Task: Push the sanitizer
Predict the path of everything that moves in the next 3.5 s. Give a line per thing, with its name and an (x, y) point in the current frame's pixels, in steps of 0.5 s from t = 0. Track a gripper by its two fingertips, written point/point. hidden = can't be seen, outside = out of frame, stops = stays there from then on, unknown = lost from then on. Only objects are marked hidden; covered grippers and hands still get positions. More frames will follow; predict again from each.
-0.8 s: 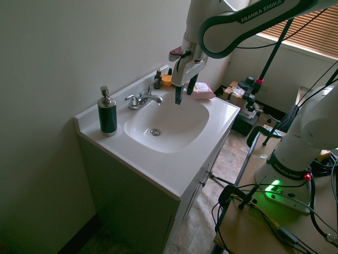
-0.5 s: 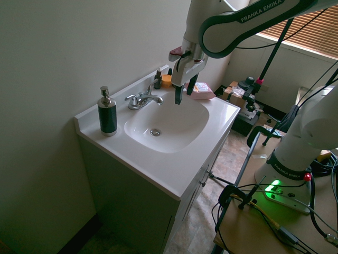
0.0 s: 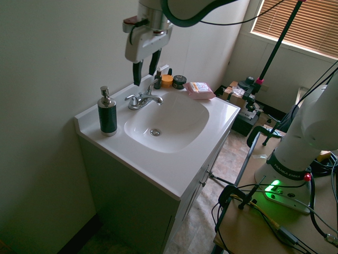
robot gripper: (137, 85)/(151, 75) (119, 83)/(130, 75) (104, 81)/(112, 75) (104, 82)/(108, 80) (105, 85)/(107, 85) (106, 90)/(108, 89) (108, 94)/(110, 93) (118, 70)/(120, 69)

